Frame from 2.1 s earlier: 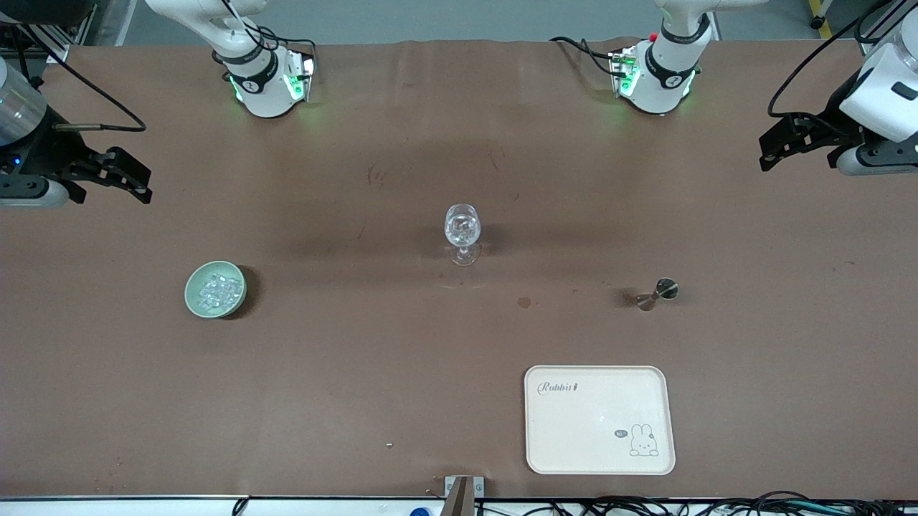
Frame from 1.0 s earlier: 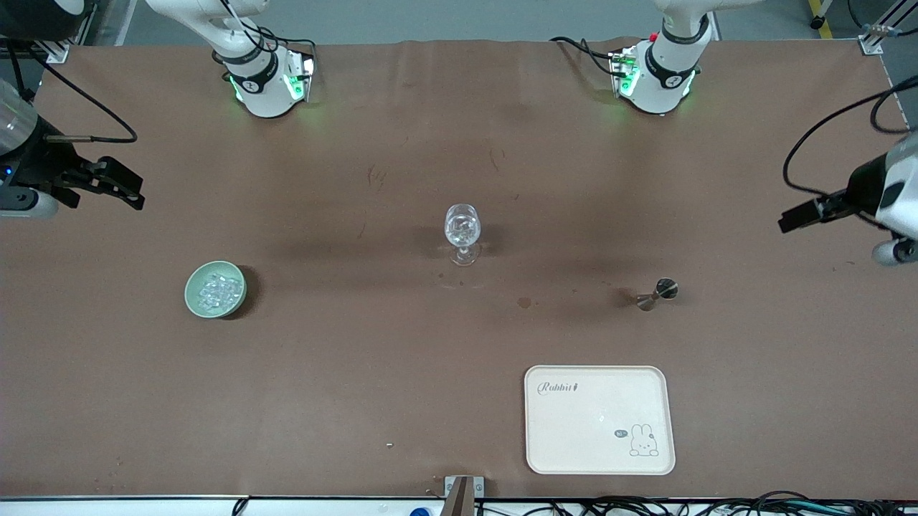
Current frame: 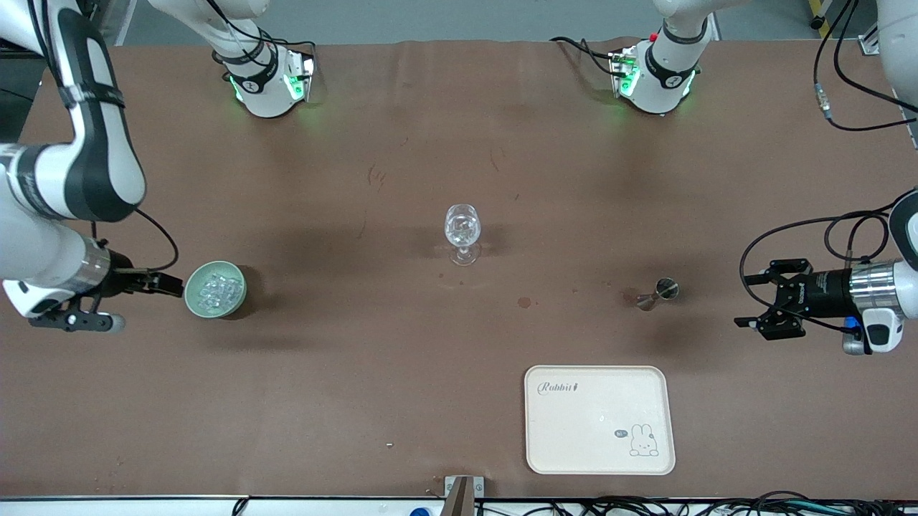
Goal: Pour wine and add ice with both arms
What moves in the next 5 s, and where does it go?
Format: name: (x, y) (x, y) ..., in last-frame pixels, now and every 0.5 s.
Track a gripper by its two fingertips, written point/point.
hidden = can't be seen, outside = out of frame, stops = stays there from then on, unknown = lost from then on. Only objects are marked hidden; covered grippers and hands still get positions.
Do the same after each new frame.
clear ice cube: (224, 288) (224, 288) (224, 288) (224, 288) (224, 288) (224, 288) (224, 288) (224, 288) (211, 287) (184, 285) (157, 280)
robot's left gripper: (736, 322)/(743, 283) (702, 336)/(700, 295) (691, 327)/(690, 288) (676, 318)/(676, 282) (664, 316)/(662, 282) (656, 314)/(655, 285) (654, 313)/(653, 285) (652, 310)/(652, 287) (650, 307)/(650, 290) (649, 302)/(649, 293) (646, 305)/(646, 297)
robot's right gripper: (134, 288)/(179, 291) (170, 296)/(210, 298) (177, 295)/(215, 297) (192, 298)/(221, 299) (202, 291)/(228, 292) (205, 289)/(230, 290) (203, 289)/(228, 289) (205, 285)/(226, 285) (211, 284)/(221, 285) (189, 286)/(200, 287) (148, 274)/(161, 274)

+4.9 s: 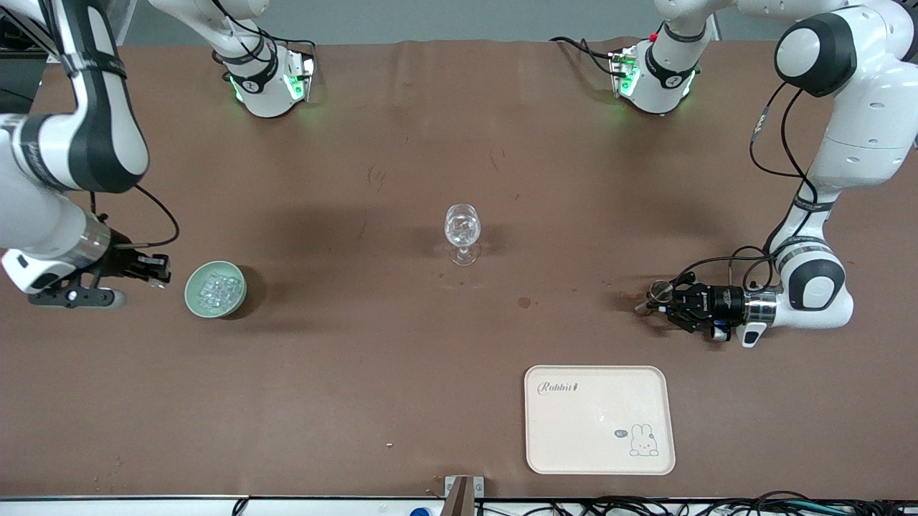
metal jigger: (654, 297) (655, 307) (650, 308) (606, 276) (560, 241) (536, 227) (523, 222) (503, 216) (492, 216) (488, 217) (484, 216)
clear ice cube: (159, 282) (140, 260) (130, 230) (129, 223) (129, 218) (132, 216) (134, 216) stops
robot's left gripper: (647, 304)/(647, 296) (649, 314)/(649, 305) (645, 317)/(645, 307) (604, 295)/(606, 284) (551, 250)/(553, 241) (532, 235)/(534, 226) (511, 231)/(513, 222) (503, 227)/(504, 218) (495, 230)/(495, 220) stops
robot's right gripper: (152, 277)/(166, 277) (132, 254)/(147, 253) (125, 223)/(141, 223) (124, 215)/(140, 214) (124, 211)/(140, 211) (128, 211)/(143, 210) (130, 211)/(146, 210) stops

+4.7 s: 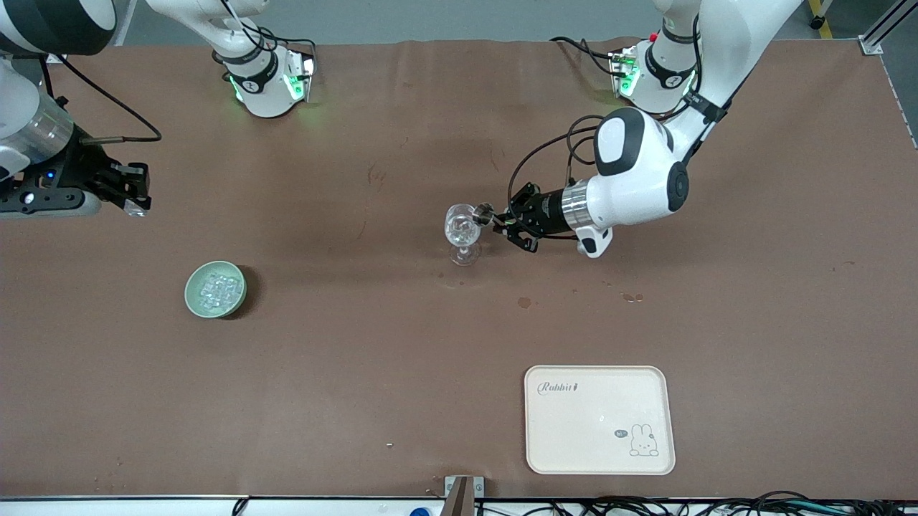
metal jigger: (486, 218) (483, 215) (480, 213) (479, 209) (480, 206) (479, 206) (478, 209) (480, 221) (495, 248) (544, 302) (597, 344)
clear ice cube: (135, 209) (136, 209) (138, 209) (138, 209) (138, 209) (138, 209) (138, 209) (142, 209) (166, 207) (266, 206) (390, 210)
robot's left gripper: (495, 229)/(496, 220) (495, 226)/(495, 217) (491, 223)/(491, 214) (494, 224)/(495, 215) (499, 217)/(500, 208) (499, 215)/(500, 206) (496, 215)/(497, 206) (491, 226)/(492, 217) (508, 257)/(509, 247) (555, 312)/(554, 301) (598, 353)/(596, 342)
robot's right gripper: (131, 205)/(147, 204) (131, 205)/(147, 204) (133, 204)/(150, 204) (133, 204)/(149, 203) (133, 204)/(149, 203) (133, 204)/(149, 203) (133, 204)/(149, 203) (133, 204)/(149, 203) (157, 204)/(172, 202) (260, 204)/(276, 200) (391, 206)/(405, 204)

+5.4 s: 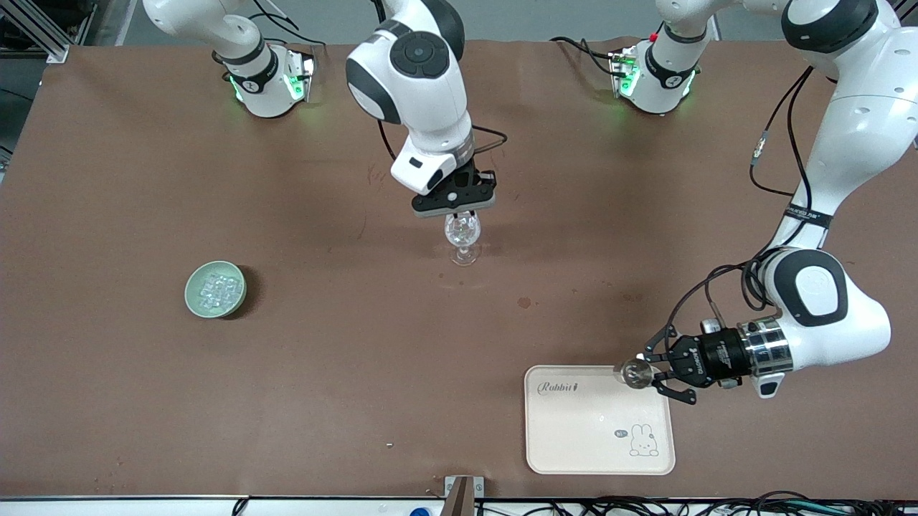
metal jigger: (633, 374) (646, 381) (659, 388) (649, 385) (639, 383) stops
robot's left gripper: (627, 380)/(623, 369) (650, 392)/(645, 382) (657, 398)/(653, 388) (646, 392)/(642, 383) (636, 392)/(632, 383) (636, 394)/(631, 382) (655, 407)/(638, 368) (693, 389)/(682, 349) (722, 358)/(726, 318) (729, 308)/(756, 277) (756, 225)/(811, 212)
robot's right gripper: (456, 213)/(469, 211) (453, 218)/(465, 216) (451, 213)/(466, 211) (441, 216)/(478, 210) (356, 249)/(405, 244) (211, 245)/(266, 243) (125, 205)/(181, 207) (35, 188)/(98, 188) (34, 179)/(97, 178) (60, 189)/(120, 187) (46, 187)/(107, 186)

